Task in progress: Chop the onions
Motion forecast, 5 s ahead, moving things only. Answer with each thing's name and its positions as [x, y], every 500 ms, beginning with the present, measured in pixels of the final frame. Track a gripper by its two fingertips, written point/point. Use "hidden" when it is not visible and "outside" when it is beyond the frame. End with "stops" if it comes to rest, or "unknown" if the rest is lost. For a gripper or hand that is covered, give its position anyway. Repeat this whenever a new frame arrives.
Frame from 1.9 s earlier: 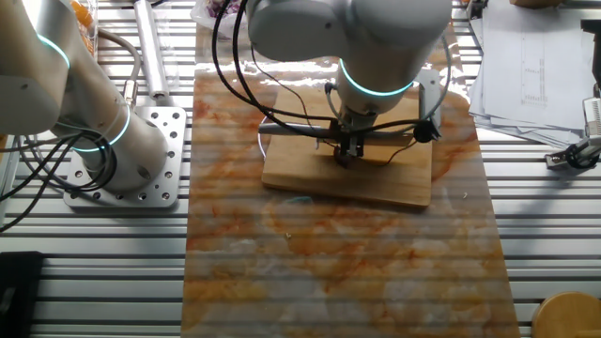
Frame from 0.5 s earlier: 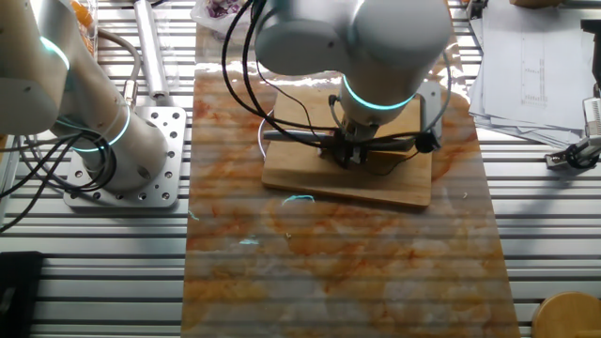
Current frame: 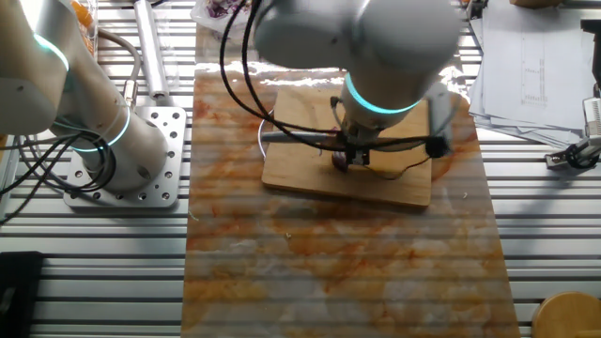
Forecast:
steel cleaver: [345, 145] [346, 146] [343, 146] [338, 150] [340, 151] [343, 147] [342, 150] [340, 153] [339, 155] stops
gripper: [348, 145]/[348, 145] [349, 148]/[349, 148] [347, 150]/[347, 150] [343, 153]/[343, 153] [346, 154]/[346, 154] [344, 148]/[344, 149] [344, 151]/[344, 151] [343, 154]/[343, 154] [341, 157]/[341, 158] [344, 163]/[344, 164] [345, 163]/[346, 163]

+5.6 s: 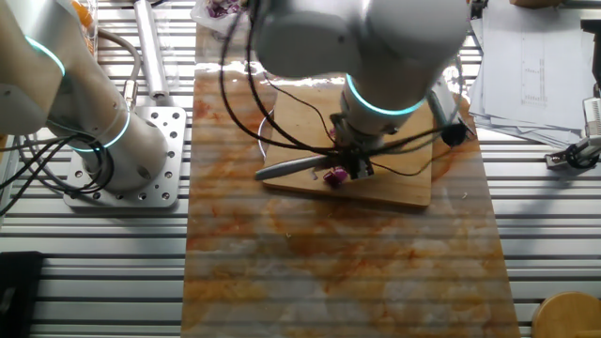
steel cleaver: [342, 160] [343, 160] [347, 160] [348, 160] [341, 162] [331, 165] [330, 168] [342, 170] [354, 172] [367, 174] [379, 176]
gripper: [347, 164]/[347, 165] [346, 167]/[346, 167] [350, 166]/[350, 167] [350, 166]/[350, 166] [345, 170]/[345, 171] [334, 173]/[334, 173] [330, 173]/[330, 173] [334, 173]/[333, 173] [341, 173]/[341, 174] [356, 175]/[356, 175] [379, 177]/[379, 178]

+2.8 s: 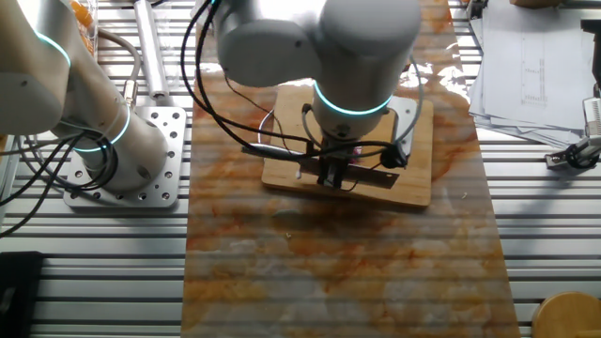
steel cleaver: [325, 167] [337, 169] [349, 171] [362, 173] [374, 175] [386, 178] [398, 180] [411, 182] [423, 184] [435, 186] [447, 188]
gripper: [331, 174]/[331, 175] [333, 173]/[333, 173] [335, 173]/[335, 173] [346, 174]/[346, 174] [364, 175]/[364, 176] [390, 179]/[390, 179] [419, 183]/[419, 184] [445, 188]/[445, 189] [464, 193]/[464, 193] [476, 196]/[476, 196] [481, 197]/[481, 198]

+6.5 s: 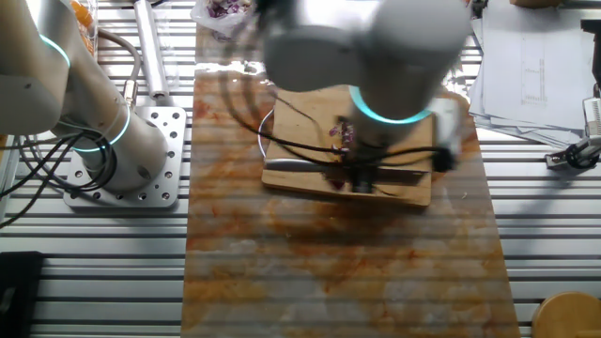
steel cleaver: [351, 173] [323, 169] [326, 170] [334, 170] [342, 171] [353, 171] [356, 171] [345, 170] [335, 171] stops
gripper: [360, 180]/[360, 180] [329, 176]/[329, 177] [332, 177]/[332, 177] [332, 176]/[332, 177] [337, 176]/[337, 176] [358, 178]/[358, 179] [361, 178]/[361, 179] [345, 176]/[345, 177] [340, 178]/[340, 178] stops

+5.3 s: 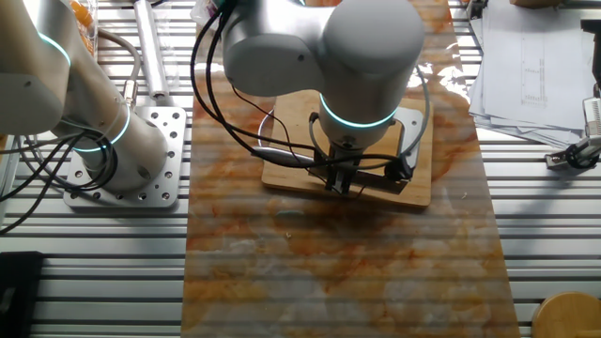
steel cleaver: [335, 171] [336, 171] [335, 173] [334, 174] [335, 175] [339, 170] [344, 164] [347, 150] [352, 131] [360, 108] [366, 85]
gripper: [340, 179]/[340, 179] [340, 178]/[340, 179] [340, 180]/[340, 180] [340, 182]/[340, 182] [340, 182]/[340, 182] [344, 177]/[344, 177] [349, 170]/[349, 170] [353, 157]/[353, 157] [358, 139]/[358, 139] [365, 114]/[365, 115] [373, 93]/[373, 93]

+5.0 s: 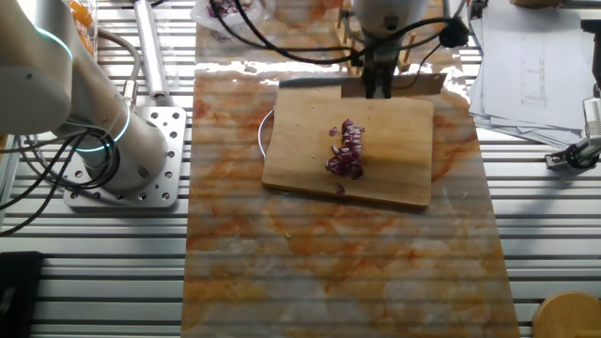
steel cleaver: [366, 85] [373, 67] [380, 49] [380, 46] [380, 43] [379, 44] [377, 50] [379, 50] [373, 17] [375, 18] [378, 24]
gripper: [373, 93]/[373, 93] [384, 67]/[384, 67] [384, 59]/[384, 60] [384, 50]/[384, 51] [383, 49]/[383, 49] [382, 53]/[382, 53] [379, 60]/[380, 61] [380, 61]/[380, 62] [373, 28]/[373, 29] [377, 29]/[377, 30] [379, 37]/[380, 37]

